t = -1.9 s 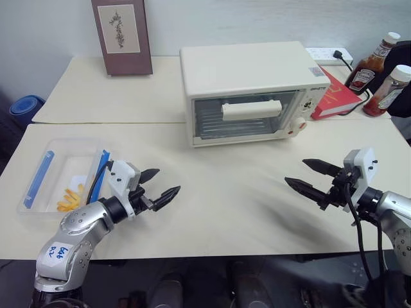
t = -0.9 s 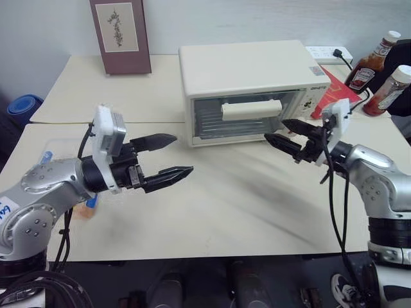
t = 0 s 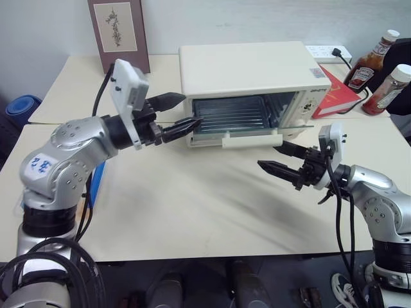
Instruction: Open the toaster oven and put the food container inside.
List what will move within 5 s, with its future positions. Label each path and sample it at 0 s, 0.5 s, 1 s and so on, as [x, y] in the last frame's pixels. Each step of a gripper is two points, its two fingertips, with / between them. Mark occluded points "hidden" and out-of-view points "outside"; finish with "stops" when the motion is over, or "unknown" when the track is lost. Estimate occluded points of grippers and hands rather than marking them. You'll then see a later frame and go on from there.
clear food container with blue clips and fries: [66, 178] [66, 178] [71, 176] [70, 176] [69, 176] [69, 176] [63, 176] [61, 179] [61, 179] [65, 177] [69, 170]
glass oven door with white handle: [244, 133] [245, 139] [250, 148] [247, 157] [244, 165] [242, 169] stops
white toaster oven: [250, 92] [254, 93] [261, 95] [260, 95] [258, 95] [258, 95] [255, 95] [254, 96] [254, 96] [259, 96] [261, 96]
left gripper: [186, 97]/[204, 119] [198, 115]/[200, 119] [205, 144]/[208, 148] [161, 163]/[174, 173] [116, 182]/[140, 199] [59, 216]/[88, 214] [49, 198]/[61, 191] [45, 180]/[53, 174] [24, 197]/[31, 189] [33, 207]/[39, 199] [57, 196]/[61, 190]
right gripper: [271, 144]/[258, 162] [275, 153]/[260, 169] [299, 170]/[284, 191] [277, 159]/[272, 184] [256, 149]/[260, 177] [239, 144]/[247, 174] [239, 143]/[246, 172] [244, 143]/[248, 171] [237, 147]/[242, 174] [230, 149]/[237, 176] [237, 151]/[243, 180]

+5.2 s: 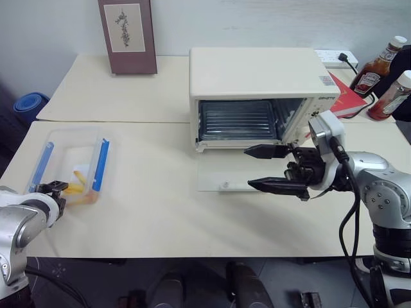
clear food container with blue clips and fries: [71, 167] [82, 169] [154, 164] [203, 162] [240, 166] [244, 169] [247, 171] [247, 148] [246, 124] [245, 116] [247, 117]
left gripper: [64, 189]/[67, 184] [57, 194]/[59, 185] [122, 169]/[124, 166] [169, 154]/[171, 152] [208, 147]/[209, 143] [205, 143]/[207, 141] [185, 182]/[187, 179] [204, 166]/[205, 166] [222, 150]/[223, 153] [223, 135]/[225, 138] [173, 146]/[175, 169]
right gripper: [243, 151]/[247, 182] [253, 153]/[256, 185] [274, 152]/[270, 182] [294, 156]/[284, 185] [307, 160]/[292, 188] [301, 172]/[289, 195] [274, 223]/[272, 226] [269, 186]/[267, 189] [264, 150]/[262, 153] [258, 133]/[256, 135] [275, 194]/[273, 196]

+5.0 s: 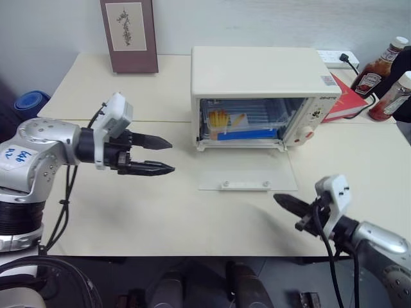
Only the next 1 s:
glass oven door with white handle: [245, 169] [246, 144] [246, 118]
left gripper: [173, 146]/[175, 169] [167, 132]/[169, 162] [161, 120]/[164, 151]
right gripper: [275, 194]/[273, 196] [310, 166]/[301, 178] [342, 133]/[324, 154]

